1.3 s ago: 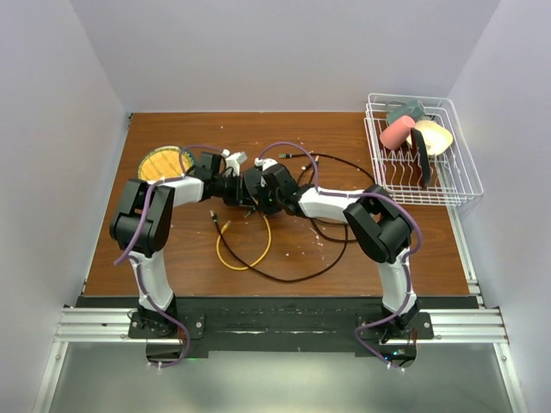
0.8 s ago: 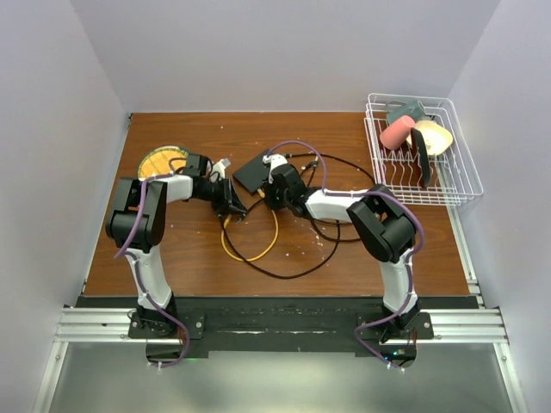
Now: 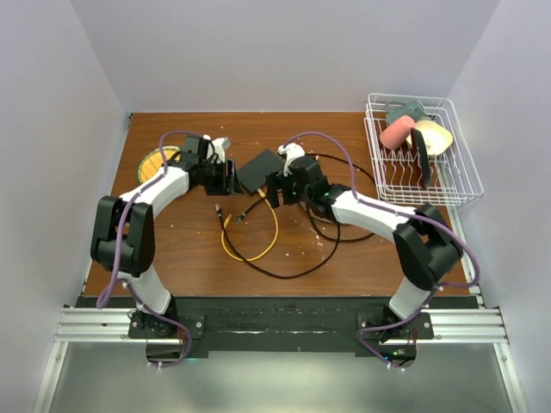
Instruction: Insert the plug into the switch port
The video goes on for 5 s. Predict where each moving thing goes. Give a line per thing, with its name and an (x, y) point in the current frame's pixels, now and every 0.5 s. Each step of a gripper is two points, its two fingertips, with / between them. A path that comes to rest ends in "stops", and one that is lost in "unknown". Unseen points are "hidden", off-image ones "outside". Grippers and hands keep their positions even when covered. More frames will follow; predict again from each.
black cable: (284, 232) (284, 231) (284, 230) (284, 229) (284, 229) (284, 229) (287, 227) (294, 226) (297, 232) (298, 246) (295, 256)
robot's left gripper: (229, 194)/(242, 193) (234, 211)/(243, 212) (240, 217)/(244, 218) (239, 216)/(247, 219) (236, 221)/(246, 223) (243, 215)/(243, 215) (244, 206)/(244, 207) (265, 198)/(265, 199) (266, 196)/(266, 196) (263, 194)/(263, 194) (255, 170)/(273, 181)
robot's right gripper: (268, 196)/(290, 188) (283, 192)/(305, 185) (283, 196)/(305, 188) (278, 191)/(299, 182) (278, 191)/(298, 182) (277, 193)/(296, 183) (285, 181)/(302, 172) (278, 184)/(289, 175) (269, 195)/(275, 188) (270, 197)/(271, 196) (275, 190)/(275, 190)

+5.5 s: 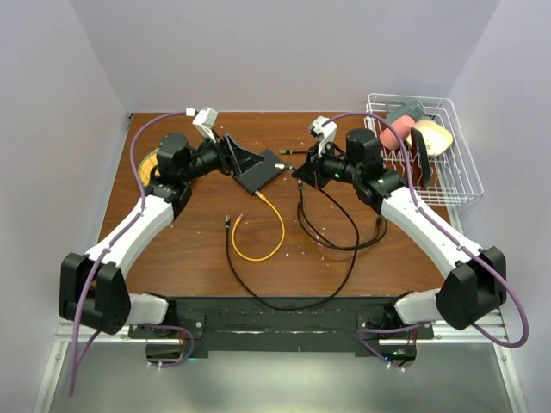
black cable: (294, 249) (295, 248) (294, 248) (289, 244) (285, 240) (276, 235) (276, 233) (277, 232) (279, 232) (282, 232) (289, 228)
robot's left gripper: (251, 153)/(263, 157) (267, 160)/(270, 163) (269, 162)/(272, 163) (276, 159)/(276, 159) (271, 148)/(272, 148) (263, 152)/(263, 153) (268, 159)/(268, 159) (269, 161)/(270, 162) (270, 160)/(270, 161) (267, 154)/(271, 164) (250, 127)/(268, 137)
robot's right gripper: (294, 174)/(294, 173) (294, 173)/(294, 173) (287, 173)/(287, 173) (286, 173)/(287, 173) (280, 165)/(289, 153) (274, 169)/(276, 160) (274, 166)/(274, 159) (274, 167)/(275, 162) (274, 170)/(275, 165) (275, 169)/(276, 168) (286, 160)/(287, 160)

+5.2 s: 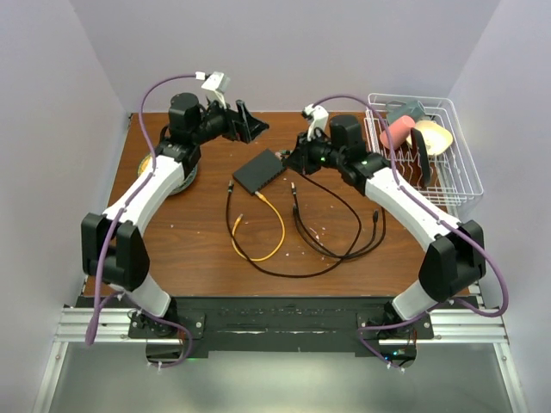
black cable: (294, 226) (290, 236) (287, 245) (285, 248) (284, 250) stops
coiled black cable: (338, 214) (339, 222) (338, 227) stops
robot's left gripper: (246, 118)/(267, 124) (234, 140)/(254, 138) (236, 154)/(255, 150) (239, 161)/(255, 157) (244, 164)/(256, 162) (246, 165)/(256, 163) (247, 165)/(256, 164) (248, 165)/(255, 164) (248, 165)/(254, 164) (249, 164)/(255, 164) (250, 172)/(256, 173)
robot's right gripper: (285, 164)/(286, 163) (279, 178)/(281, 178) (274, 190)/(276, 189) (271, 197)/(273, 197) (267, 195)/(268, 195) (268, 195)/(269, 195) (267, 196)/(268, 195) (266, 196)/(267, 195) (265, 196)/(266, 195) (264, 195)/(265, 195) (268, 200)/(269, 200)

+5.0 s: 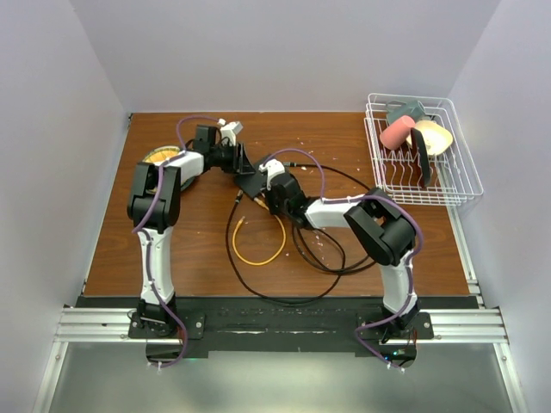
yellow cable: (261, 236) (263, 244) (263, 246) (263, 246) (263, 246) (263, 246) (263, 246) (263, 246) (265, 247) stops
robot's left gripper: (250, 172)/(256, 173) (259, 182)/(265, 183) (259, 181)/(265, 183) (249, 180)/(258, 180) (239, 181)/(251, 178) (231, 180)/(244, 176) (231, 180)/(245, 176) (232, 180)/(245, 176) (232, 181)/(245, 177) (232, 180)/(244, 177) (235, 175)/(248, 172)
robot's right gripper: (268, 201)/(269, 200) (275, 209)/(276, 208) (274, 208)/(275, 207) (270, 205)/(271, 205) (272, 205)/(280, 201) (286, 201)/(296, 198) (277, 209)/(286, 205) (273, 219)/(282, 214) (271, 215)/(272, 215) (281, 218)/(281, 218) (278, 213)/(278, 213)

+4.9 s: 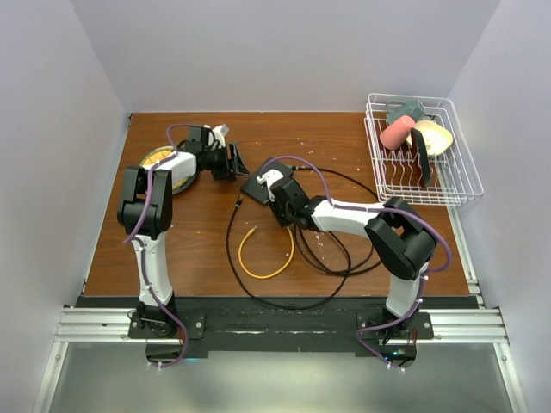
yellow cable: (269, 248) (264, 243) (262, 241) (260, 238) (258, 237) stops
robot's left gripper: (235, 176)/(248, 173) (241, 172)/(253, 169) (248, 167)/(260, 165) (251, 169)/(263, 167) (253, 170)/(265, 168) (254, 169)/(265, 167) (255, 169)/(265, 168) (255, 169)/(264, 169) stops
robot's right gripper: (280, 216)/(280, 215) (277, 210)/(277, 210) (278, 210)/(279, 210) (275, 205)/(275, 205) (274, 205)/(274, 205) (272, 205)/(272, 205) (269, 204)/(269, 204) (267, 204)/(267, 204) stops

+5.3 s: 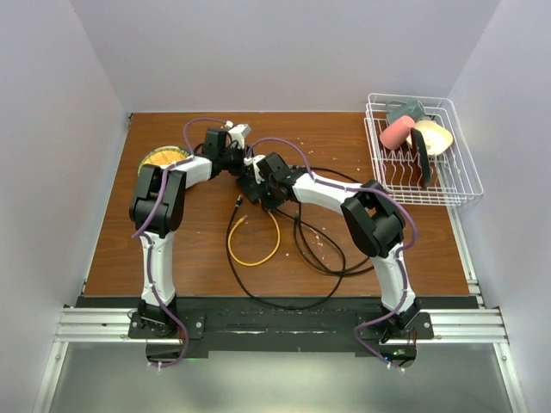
yellow cable: (256, 237) (257, 237) (257, 237) (257, 238) (257, 240) (257, 240) (257, 241) (257, 242) (258, 242) (269, 239) (283, 234)
robot's left gripper: (255, 173)/(263, 174) (256, 175)/(263, 176) (256, 176)/(263, 177) (257, 178)/(263, 179) (260, 179)/(266, 181) (260, 182)/(266, 185) (259, 183)/(265, 185) (259, 184)/(265, 187) (257, 184)/(264, 186) (240, 186)/(250, 184) (235, 185)/(246, 182)
robot's right gripper: (266, 206)/(266, 206) (268, 206)/(268, 206) (268, 206)/(268, 206) (269, 206)/(269, 206) (267, 208)/(267, 208) (268, 209)/(268, 209) (268, 209)/(268, 209) (268, 209)/(268, 209) (269, 210)/(269, 210) (267, 196)/(274, 192) (268, 196)/(283, 189)

